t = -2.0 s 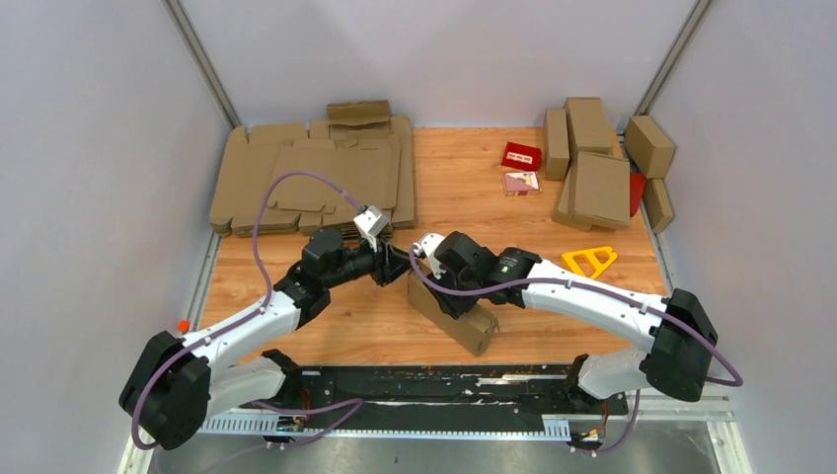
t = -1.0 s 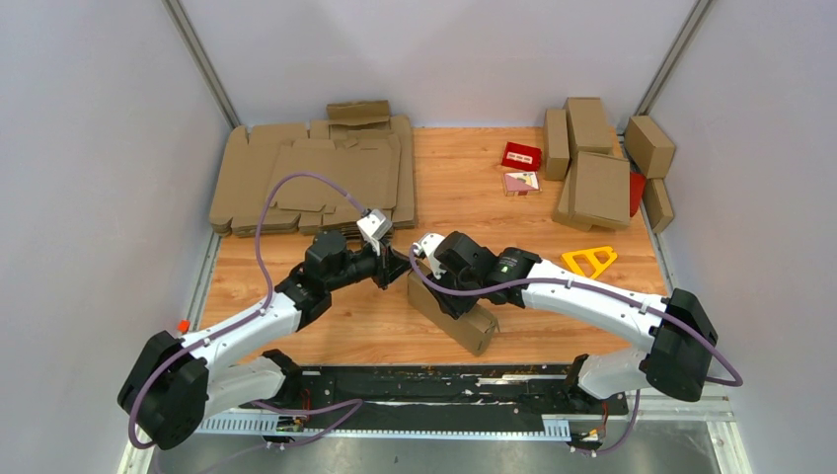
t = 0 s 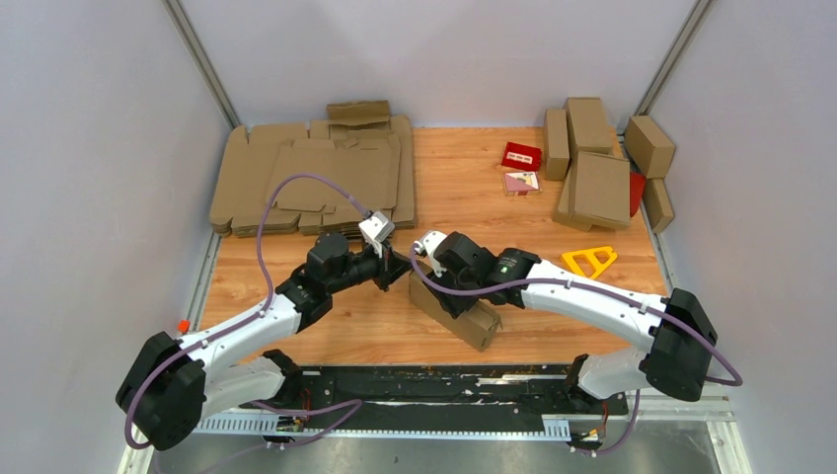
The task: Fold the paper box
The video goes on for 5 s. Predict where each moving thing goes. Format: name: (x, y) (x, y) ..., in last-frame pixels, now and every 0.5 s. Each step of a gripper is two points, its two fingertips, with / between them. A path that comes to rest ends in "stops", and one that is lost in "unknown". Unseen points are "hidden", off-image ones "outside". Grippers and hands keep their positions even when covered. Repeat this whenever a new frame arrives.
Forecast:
brown cardboard box: (455, 308) (456, 305) (458, 304) (459, 304) (462, 302) (461, 302) (460, 304) (458, 306) (454, 303) (446, 296) (439, 290)
robot's left gripper: (415, 263)/(415, 263) (415, 264)/(415, 264) (415, 265)/(415, 265) (415, 265)/(415, 265) (419, 263)/(419, 263) (419, 264)/(419, 264) (416, 268)/(416, 268) (411, 269)/(411, 269) (411, 269)/(411, 269) (403, 266)/(403, 266) (391, 262)/(391, 262)
robot's right gripper: (445, 306)/(457, 293) (445, 303)/(459, 289) (445, 301)/(458, 289) (445, 301)/(460, 287) (444, 301)/(460, 287) (445, 300)/(460, 286) (442, 302)/(462, 284) (447, 306)/(478, 280) (464, 310)/(491, 291) (456, 306)/(473, 293) (438, 294)/(466, 272)

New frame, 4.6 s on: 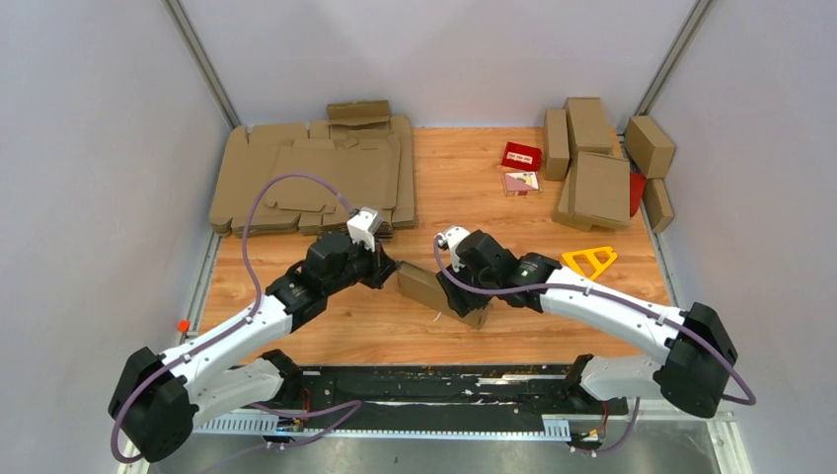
robot's right gripper: (451, 304)/(468, 291) (438, 291)/(468, 268) (451, 287)/(483, 264) (468, 290)/(503, 269) (486, 286)/(520, 273) (482, 291)/(499, 283) (480, 287)/(488, 284) (482, 281)/(485, 281) (482, 279)/(485, 279) (480, 278)/(483, 278) (474, 280)/(492, 280)

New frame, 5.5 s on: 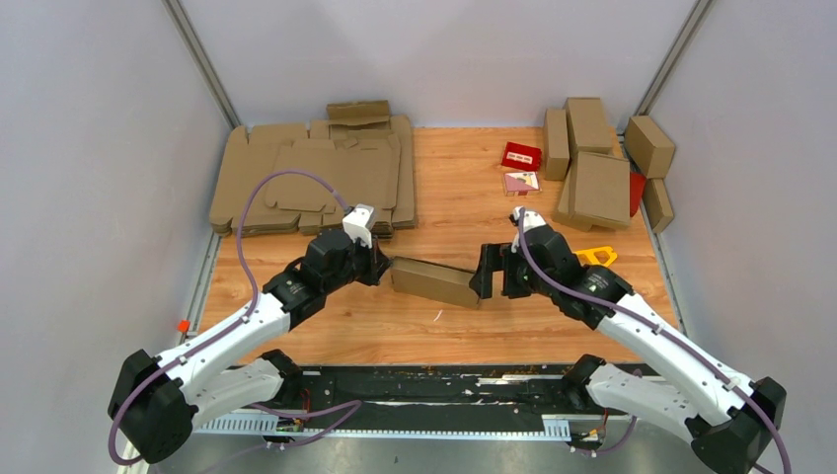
robot's left gripper: (392, 261)/(392, 261) (392, 261)/(392, 261) (392, 261)/(392, 261) (392, 261)/(392, 261) (393, 261)/(393, 261) (392, 261)/(392, 261) (389, 260)/(393, 261) (374, 260)/(394, 265) (379, 250)/(393, 251) (387, 255)/(389, 255) (386, 255)/(388, 255)
robot's right gripper: (472, 283)/(509, 279) (477, 268)/(509, 275) (471, 272)/(492, 286) (471, 268)/(490, 283) (473, 268)/(485, 280) (477, 273)/(483, 279) (477, 272)/(482, 276) (478, 272)/(482, 276) (477, 273)/(481, 276) (477, 272)/(481, 275) (474, 275)/(486, 284)

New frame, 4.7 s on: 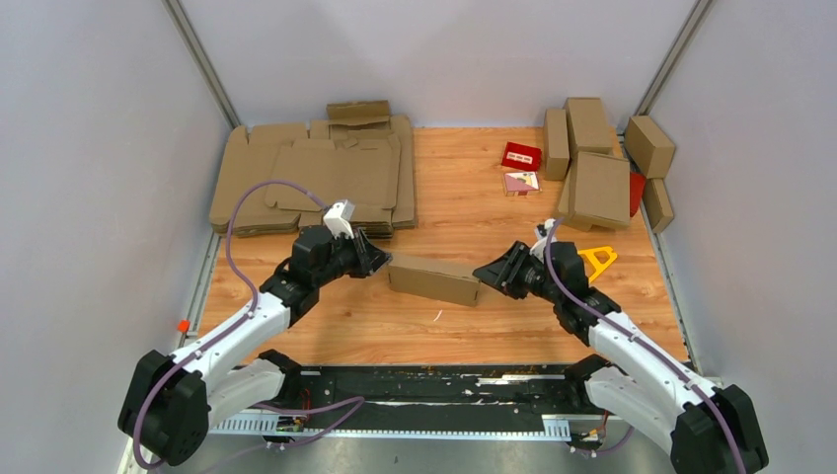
brown cardboard box: (434, 280) (434, 281) (433, 282) (431, 285) (428, 295) (428, 317) (430, 317) (432, 314) (437, 307) (444, 300) (450, 299)
robot's left gripper: (386, 255)/(388, 255) (386, 255)/(388, 255) (386, 256)/(388, 256) (387, 256)/(388, 256) (369, 276)/(383, 277) (359, 294)/(381, 293) (379, 312)/(393, 309) (389, 305)/(398, 303) (397, 285)/(408, 280) (411, 273)/(415, 270) (424, 268)/(425, 265)
robot's right gripper: (474, 272)/(482, 278) (477, 277)/(489, 285) (478, 279)/(482, 282) (477, 277)/(478, 278) (471, 300)/(474, 300) (470, 321)/(495, 317) (461, 312)/(485, 313) (455, 311)/(472, 312) (460, 310)/(476, 312) (463, 309)/(478, 312) (470, 308)/(480, 311)

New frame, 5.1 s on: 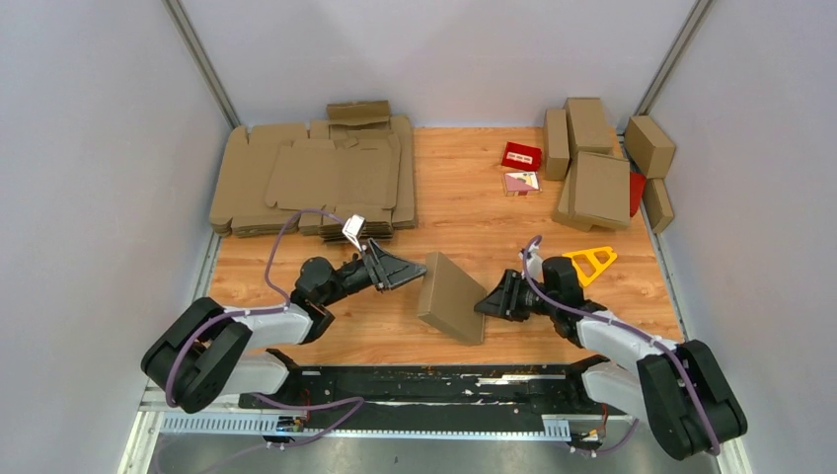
brown cardboard box: (452, 299) (456, 312) (456, 317) (453, 315) (451, 314) (451, 312) (455, 304) (448, 284) (447, 283) (515, 222) (585, 147)
robot's left gripper: (425, 271)/(426, 268) (414, 289)/(422, 286) (405, 304)/(416, 302) (394, 308)/(408, 306) (392, 316)/(408, 312) (408, 317)/(419, 313) (412, 303)/(416, 302) (401, 287)/(405, 285) (401, 286)/(404, 284) (459, 235)/(463, 233) (537, 156)/(540, 153)
robot's right gripper: (474, 306)/(483, 309) (482, 298)/(493, 301) (494, 302)/(507, 304) (496, 307)/(498, 308) (494, 306)/(495, 306) (494, 305)/(495, 305) (493, 303)/(504, 306) (491, 293)/(513, 295) (497, 282)/(522, 285) (557, 247)/(585, 258) (585, 243)/(614, 260)

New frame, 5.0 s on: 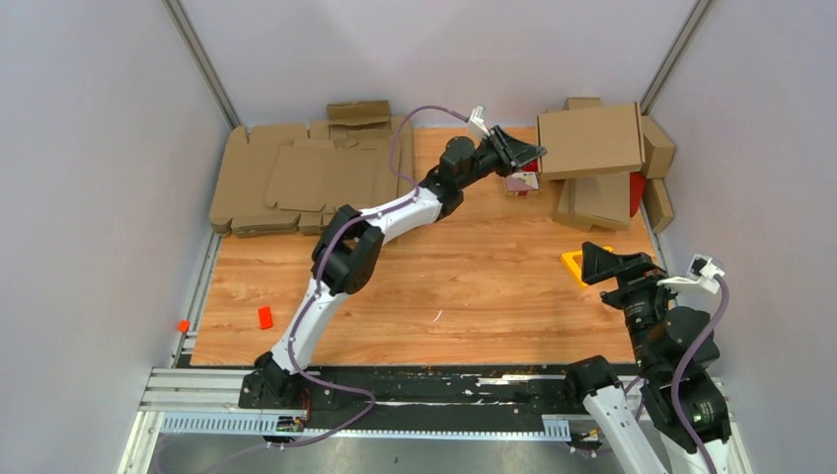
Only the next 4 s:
brown cardboard box: (590, 141) (582, 169) (591, 178) (608, 186) (634, 200) stops
robot's left gripper: (541, 152)/(544, 149) (543, 178)/(547, 175) (556, 195)/(567, 190) (574, 195)/(583, 192) (542, 203)/(563, 196) (436, 171)/(466, 173) (330, 241)/(366, 244) (279, 242)/(316, 237) (273, 237)/(307, 232)
robot's right gripper: (586, 242)/(616, 260) (603, 238)/(635, 258) (607, 242)/(639, 263) (604, 244)/(636, 266) (601, 245)/(634, 265) (540, 243)/(576, 248) (518, 249)/(555, 250) (536, 234)/(576, 236) (554, 233)/(591, 237)

